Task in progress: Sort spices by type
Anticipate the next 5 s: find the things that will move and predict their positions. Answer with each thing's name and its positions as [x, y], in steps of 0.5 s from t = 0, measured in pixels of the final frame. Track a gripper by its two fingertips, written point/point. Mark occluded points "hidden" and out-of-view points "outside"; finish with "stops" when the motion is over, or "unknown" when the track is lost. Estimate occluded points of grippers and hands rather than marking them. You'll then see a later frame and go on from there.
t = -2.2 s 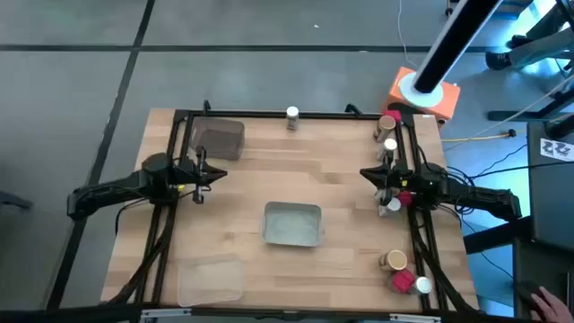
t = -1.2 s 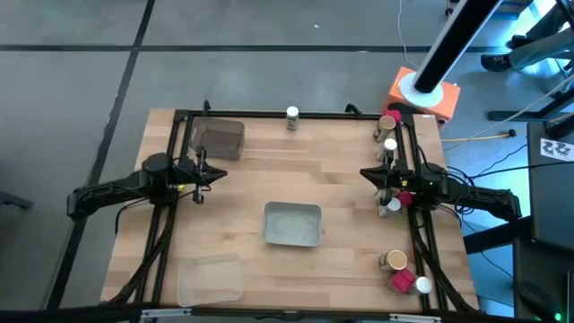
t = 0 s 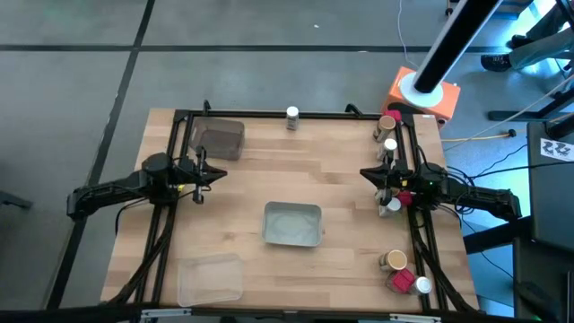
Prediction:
robot's left gripper: [228, 174]/[228, 174] [228, 174]/[228, 174] [222, 167]/[222, 167] [219, 154]/[219, 154] [238, 143]/[238, 143] [267, 137]/[267, 137] [275, 137]/[275, 137] [285, 126]/[290, 135] [285, 107]/[293, 118] [286, 99]/[294, 110] [290, 98]/[298, 108]
robot's right gripper: [360, 172]/[360, 171] [360, 172]/[360, 171] [360, 172]/[360, 171] [363, 163]/[363, 162] [364, 159]/[365, 157] [365, 157]/[366, 156] [366, 157]/[367, 156] [366, 155]/[367, 153] [364, 147]/[365, 145] [350, 129]/[351, 128] [340, 122]/[341, 121]

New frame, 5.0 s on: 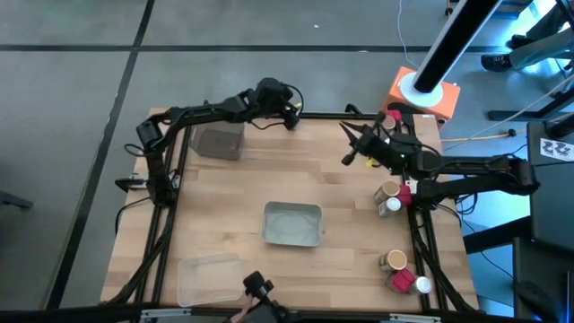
robot's left gripper: [290, 98]/[298, 108] [291, 100]/[299, 110] [291, 105]/[299, 114] [291, 106]/[298, 115] [292, 107]/[300, 116] [294, 108]/[300, 114] [293, 107]/[298, 116] [264, 100]/[270, 109] [235, 98]/[242, 107] [214, 108]/[223, 116] [211, 117]/[220, 123]

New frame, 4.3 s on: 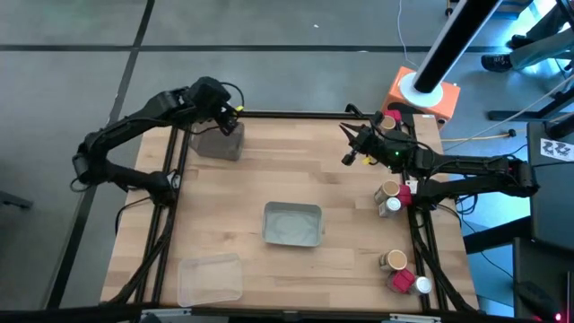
robot's left gripper: [221, 103]/[229, 111] [213, 115]/[221, 122] [208, 119]/[217, 124] [204, 117]/[213, 122] [204, 118]/[214, 123] [205, 117]/[214, 122] [205, 119]/[214, 124] [204, 119]/[215, 125] [214, 106]/[225, 113] [256, 112]/[262, 124] [277, 115]/[282, 130]
robot's right gripper: [340, 124]/[341, 123] [335, 126]/[336, 125] [334, 126]/[334, 125] [334, 126]/[335, 125] [334, 126]/[335, 125] [334, 126]/[335, 125] [334, 126]/[335, 125] [334, 126]/[335, 125] [334, 126]/[335, 125] [335, 126]/[336, 124] [349, 112]/[350, 111]

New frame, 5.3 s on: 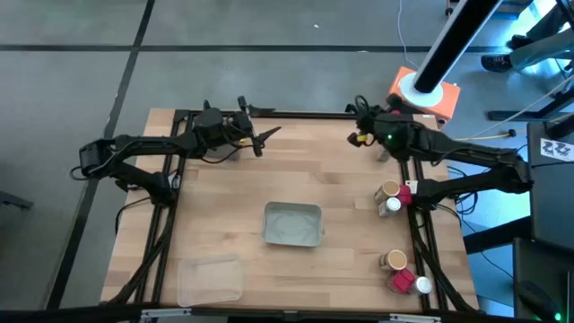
robot's right gripper: [361, 104]/[362, 103] [377, 110]/[378, 109] [385, 128]/[386, 127] [384, 141]/[393, 135] [382, 140]/[397, 130] [382, 142]/[398, 134] [386, 146]/[401, 139] [384, 148]/[399, 142] [379, 150]/[394, 144] [379, 150]/[391, 145] [376, 151]/[387, 145]

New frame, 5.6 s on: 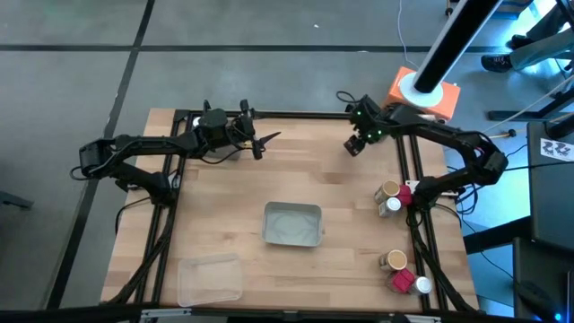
white-capped spice jar: [361, 140] [326, 137] [309, 131] [309, 141] [308, 147] [306, 150] stops
robot's left gripper: [277, 116]/[281, 132] [277, 116]/[281, 132] [277, 116]/[281, 132] [277, 116]/[281, 132] [277, 116]/[281, 132] [277, 116]/[281, 132] [277, 116]/[281, 132] [277, 116]/[281, 132] [277, 116]/[281, 132] [281, 129]/[282, 145] [299, 127]/[301, 141]
robot's right gripper: [351, 144]/[359, 137] [326, 141]/[332, 132] [311, 135]/[316, 125] [308, 145]/[312, 136] [307, 151]/[311, 141] [306, 152]/[310, 143] [306, 155]/[309, 145] [302, 156]/[307, 143] [314, 154]/[319, 139] [324, 154]/[330, 140] [324, 155]/[330, 142]

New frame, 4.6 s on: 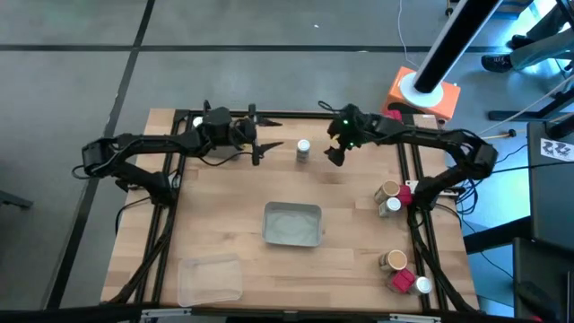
white-capped spice jar: [303, 151] [303, 151] [303, 151] [303, 151] [303, 151] [303, 151] [294, 146] [285, 142] hidden hidden hidden
robot's left gripper: [283, 124]/[285, 140] [301, 131]/[303, 144] [307, 132]/[309, 145] [307, 138]/[307, 151] [308, 143]/[307, 156] [307, 145]/[307, 154] [300, 134]/[302, 144] [276, 130]/[279, 139] [248, 119]/[254, 128] [229, 119]/[237, 126] [223, 120]/[232, 125]

